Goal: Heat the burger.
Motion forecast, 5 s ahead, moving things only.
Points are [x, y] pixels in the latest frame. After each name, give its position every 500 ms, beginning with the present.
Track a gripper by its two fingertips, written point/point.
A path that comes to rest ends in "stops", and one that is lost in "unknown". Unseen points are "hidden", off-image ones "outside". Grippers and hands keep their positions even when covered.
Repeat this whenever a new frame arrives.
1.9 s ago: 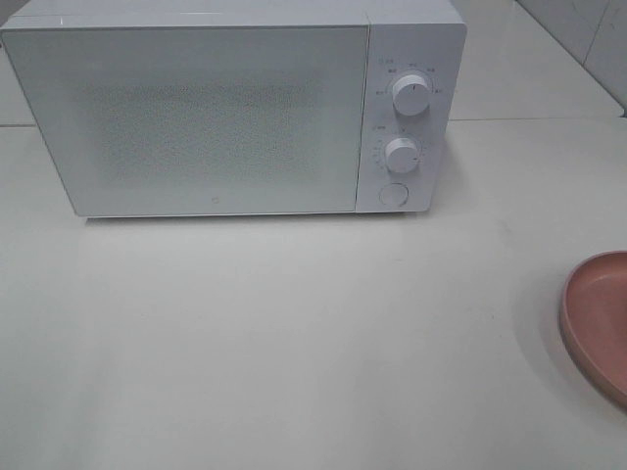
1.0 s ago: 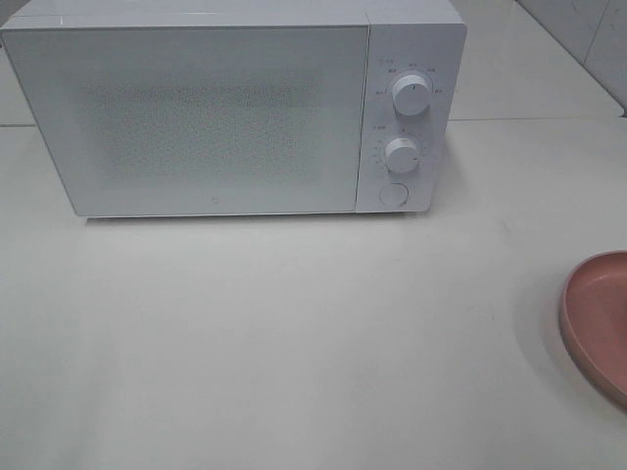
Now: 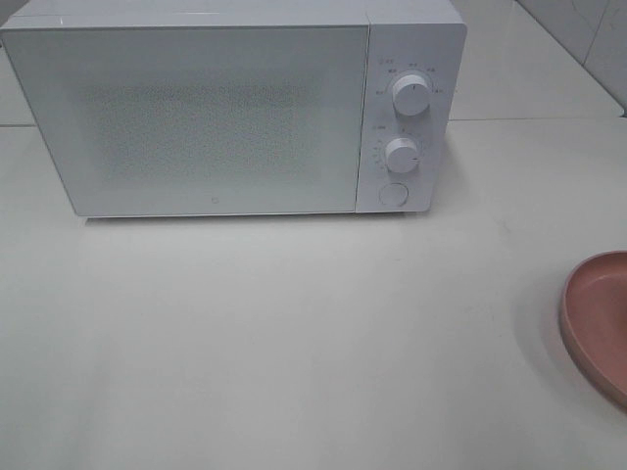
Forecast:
black robot gripper: outside outside outside outside outside [556, 125]/[625, 127] [476, 153]/[578, 157] [449, 185]/[551, 188] [443, 179]/[526, 185] [454, 187]/[483, 200] [442, 213]/[447, 223]

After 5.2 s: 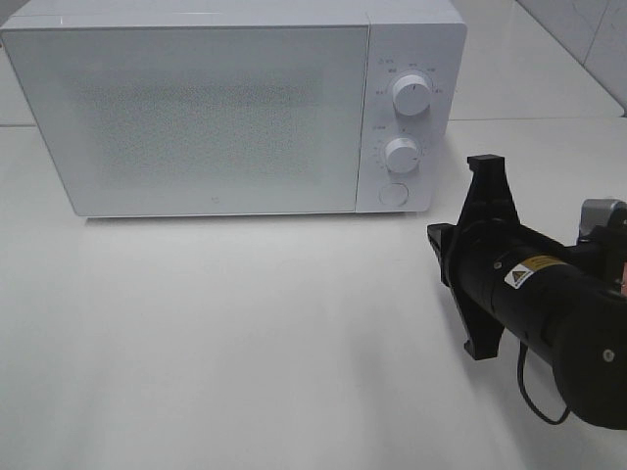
white microwave door: [196, 120] [196, 120] [196, 120] [196, 120] [196, 120] [196, 120] [196, 120] [196, 120] [189, 148] [144, 190] [101, 221]
black robot gripper: [431, 227]/[434, 235] [412, 237]/[414, 244] [404, 220]/[406, 227] [399, 207]/[401, 214] [397, 200]/[399, 207] [396, 194]/[397, 200] [390, 189]/[391, 195] stops

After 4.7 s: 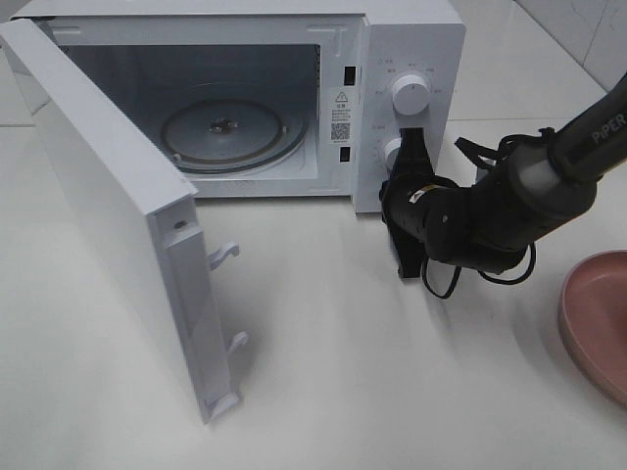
white microwave door: [122, 208] [87, 230] [80, 235] stops
black robot gripper: [386, 190]/[387, 196] [385, 191]/[386, 197] [387, 194]/[388, 200] [394, 210]/[396, 216] [415, 239]/[420, 244] [436, 262]/[457, 269] [466, 288]/[503, 295] [522, 323]/[558, 322] [544, 332]/[578, 326] [547, 339]/[602, 331] [534, 344]/[613, 338]

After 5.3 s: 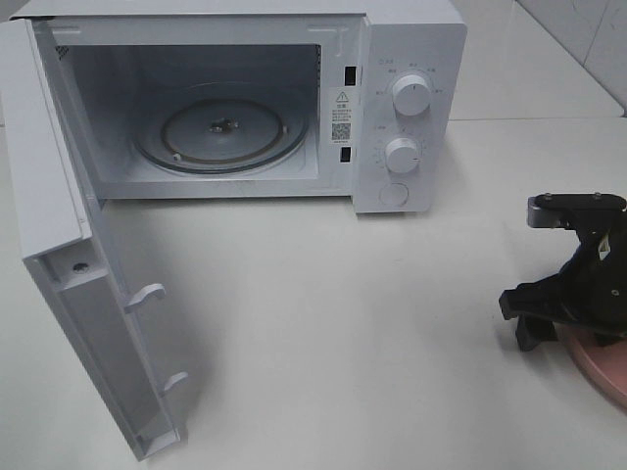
pink plate: [625, 333] [625, 335] [625, 335] [625, 334] [625, 331] [625, 329] [625, 316] [625, 312] [625, 310] [624, 306] [607, 298]
black robot gripper: [526, 347]/[605, 342] [549, 341]/[582, 335] [558, 339]/[572, 333] [563, 346]/[577, 339] [573, 354]/[587, 346] [585, 361]/[598, 352] [597, 354]/[609, 345] [595, 350]/[606, 341] [589, 349]/[600, 339] [583, 346]/[592, 336] [573, 337]/[580, 324]

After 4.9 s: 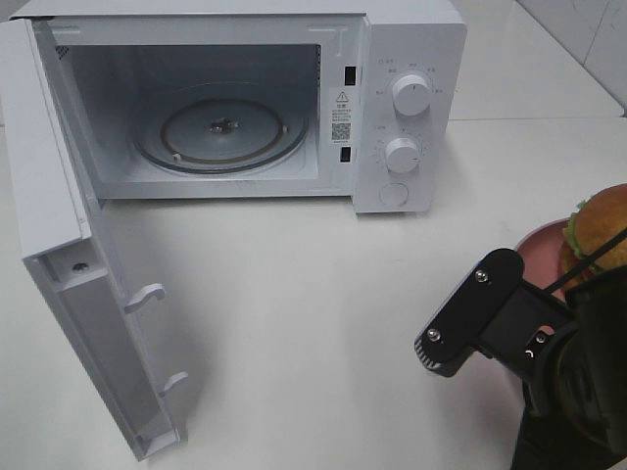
pink plate: [619, 302] [558, 285] [497, 269] [442, 258] [387, 265] [372, 271] [378, 263] [372, 250] [357, 240] [334, 232] [310, 222]
burger: [623, 250] [553, 230] [483, 211] [416, 208] [352, 217] [331, 225] [336, 220] [330, 208] [315, 200] [296, 193] [275, 184]
black robot gripper: [578, 343]/[586, 331] [551, 313]/[557, 298] [524, 284]/[529, 264] [481, 275]/[484, 256] [434, 273]/[434, 253] [420, 269]/[418, 250] [425, 252]/[422, 234] [421, 226]/[419, 208] [404, 210]/[402, 192] [379, 200]/[377, 183] [353, 189]/[351, 173]

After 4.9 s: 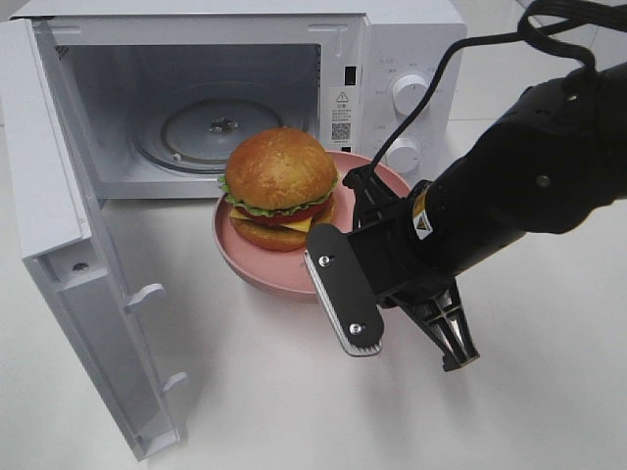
pink plate: [315, 226] [287, 207] [260, 190] [238, 173] [233, 162] [230, 153] [233, 145] [235, 128] [228, 120] [225, 126] [222, 127]
burger: [280, 188] [255, 170] [231, 155] [210, 139] [206, 127] [204, 116] [209, 110] [213, 93] [206, 84] [204, 90] [201, 90]
black robot gripper: [360, 193]/[358, 176] [328, 174]/[327, 158] [301, 157]/[300, 141] [279, 140]/[278, 125] [269, 131]/[268, 117] [261, 123]/[260, 110] [257, 119]/[256, 106] [255, 106]/[254, 93] [252, 100]/[251, 86] [249, 107]/[248, 94] [248, 113]/[245, 91]

